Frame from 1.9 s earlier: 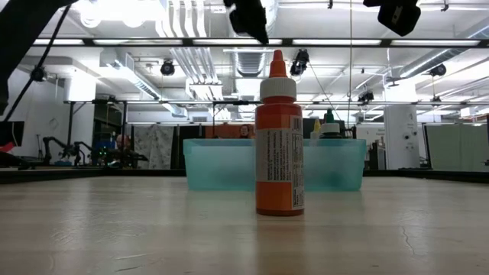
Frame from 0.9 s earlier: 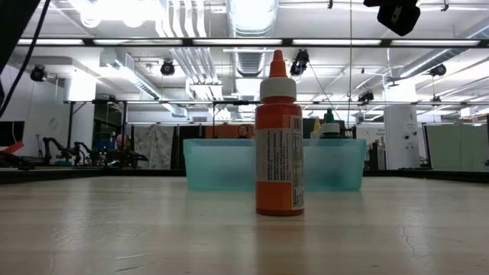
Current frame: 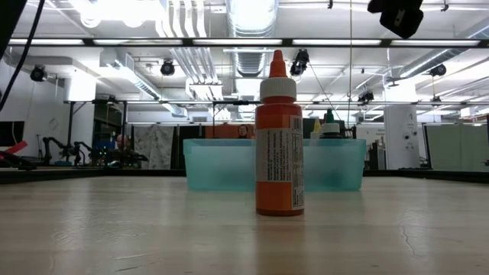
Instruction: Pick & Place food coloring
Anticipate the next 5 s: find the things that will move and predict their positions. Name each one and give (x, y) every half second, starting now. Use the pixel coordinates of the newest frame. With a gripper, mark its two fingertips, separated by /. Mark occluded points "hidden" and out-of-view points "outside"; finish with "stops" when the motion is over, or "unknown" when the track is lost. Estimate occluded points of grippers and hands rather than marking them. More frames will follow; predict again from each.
orange food coloring bottle: (280, 136) (280, 136) (280, 136) (280, 136) (279, 136) (279, 136) (279, 136) (279, 137) (273, 111) (268, 86) (258, 70)
robot's left gripper: outside (283, 37)/(263, 10) (286, 53)/(269, 32) (301, 65)/(286, 47) (288, 91)/(271, 75) (274, 103)/(255, 89) (272, 101)/(257, 90) (271, 99)/(260, 91) (287, 65)/(282, 57) (284, 38)/(280, 31) (253, 54)/(250, 48)
robot's right gripper: (368, 7)/(368, 7) (376, 19)/(376, 19) stops

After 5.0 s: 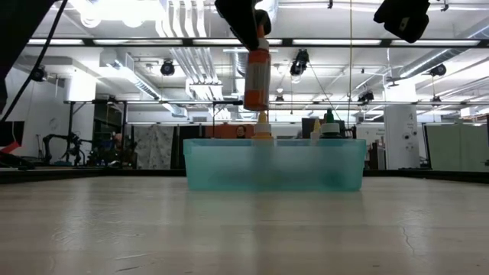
orange food coloring bottle: (258, 70) (231, 68) (220, 57) (210, 35) (199, 3) (212, 19) (216, 60) (220, 86) (222, 112) (224, 130) (224, 138)
robot's left gripper: (253, 54)/(250, 48) (232, 53)/(228, 48) (220, 44)/(217, 39) (206, 27)/(203, 20) outside (204, 9)/(203, 2) (210, 46)/(210, 40) (216, 68)/(215, 64) (213, 97)/(212, 94) (221, 118)/(220, 117) (222, 132)/(221, 131)

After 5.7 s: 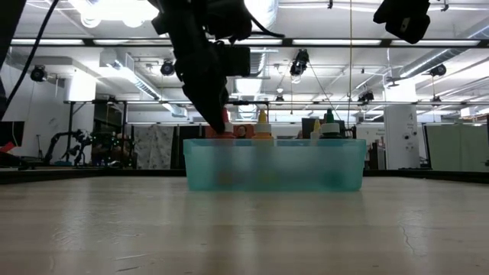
robot's left gripper: (222, 132)/(220, 129) (224, 117)/(222, 113) (221, 82)/(221, 74) (232, 61)/(232, 60) (251, 46)/(251, 46) outside outside outside (148, 26)/(148, 25) (133, 38)/(133, 38) (127, 60)/(126, 60)
robot's right gripper: (375, 19)/(375, 19) (375, 19)/(375, 19) (375, 19)/(375, 19) (375, 19)/(375, 19) (374, 19)/(374, 19) outside outside (337, 13)/(337, 13) (361, 46)/(361, 46) (377, 49)/(377, 49) (381, 49)/(381, 49)

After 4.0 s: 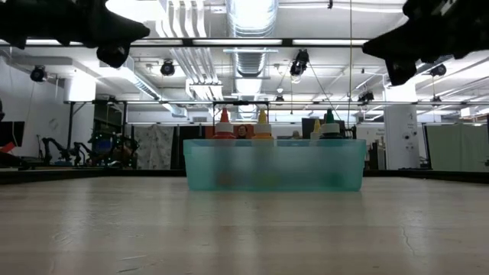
robot's left gripper: (148, 26)/(148, 25) (133, 38)/(133, 38) (127, 60)/(126, 60) (126, 68)/(126, 67) (126, 67)/(126, 67) (126, 66)/(126, 66) (125, 73)/(125, 73) (123, 83)/(123, 83) (123, 83)/(123, 83) (119, 70)/(119, 70) (112, 66)/(112, 65)
robot's right gripper: (361, 46)/(361, 46) (377, 49)/(377, 49) (381, 49)/(381, 49) (382, 53)/(382, 53) (402, 41)/(402, 41) (398, 60)/(398, 60) stops

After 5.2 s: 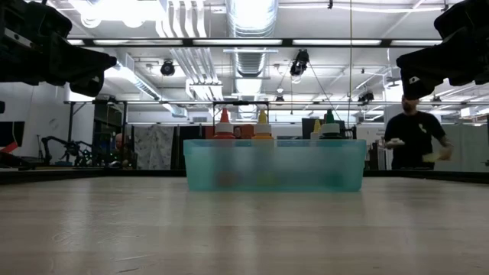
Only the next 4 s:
robot's right gripper: (398, 61)/(398, 61) (398, 61)/(398, 61) (399, 53)/(399, 53) (391, 52)/(391, 52) (389, 61)/(389, 61) stops

